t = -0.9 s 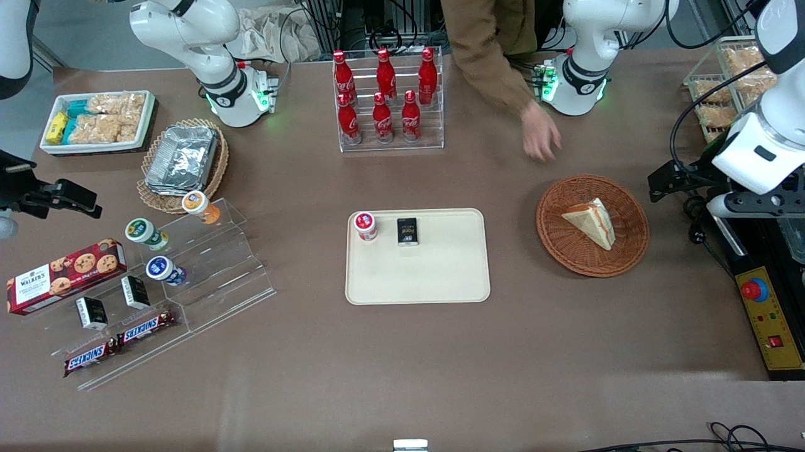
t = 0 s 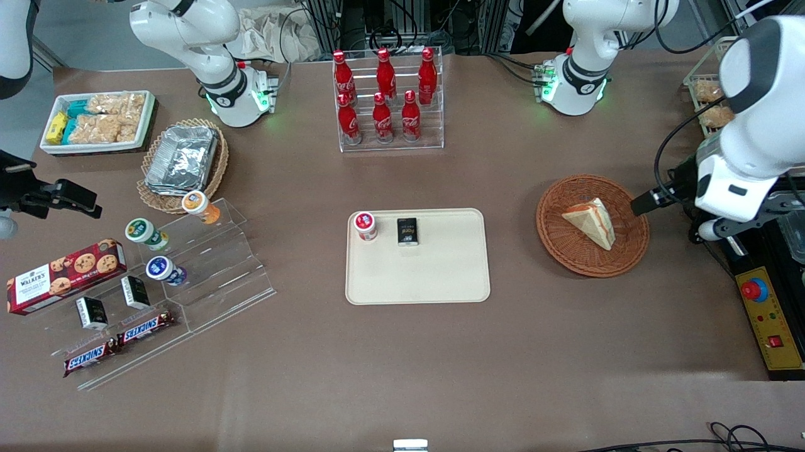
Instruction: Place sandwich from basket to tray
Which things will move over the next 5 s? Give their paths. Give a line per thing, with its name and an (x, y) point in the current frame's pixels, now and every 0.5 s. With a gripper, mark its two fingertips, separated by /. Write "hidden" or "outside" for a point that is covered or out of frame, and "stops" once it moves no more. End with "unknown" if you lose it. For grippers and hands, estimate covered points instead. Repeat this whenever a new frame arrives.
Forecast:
wrapped triangular sandwich: (591, 222) (591, 222) (591, 222) (591, 223) (593, 226) (607, 223) (567, 232) (499, 255) (473, 266) (470, 266) (467, 266)
gripper: (635, 213)/(676, 197) (605, 229)/(631, 207) (591, 229)/(612, 207) (586, 228)/(604, 208) (591, 228)/(598, 220) (605, 224)/(611, 220) (571, 215)/(581, 213) (481, 238)/(489, 239) (463, 258)/(471, 258) (464, 257)/(471, 258) (457, 257)/(481, 259)

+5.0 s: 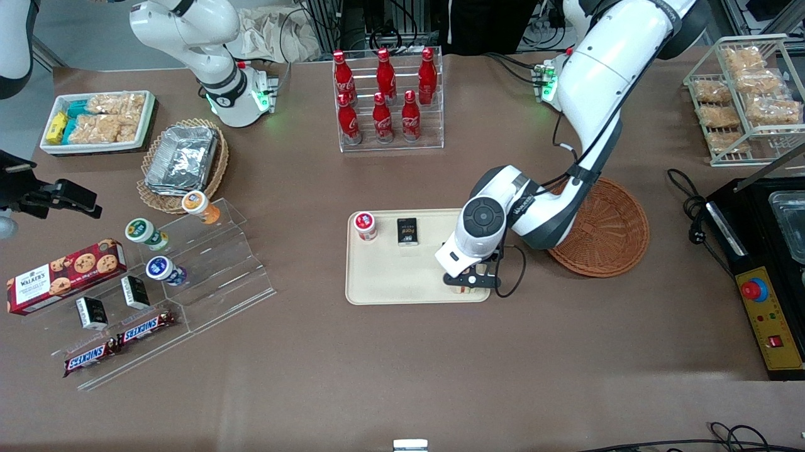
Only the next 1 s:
gripper: (457, 257)/(481, 259) (463, 269)/(501, 266) (555, 248)/(601, 242)

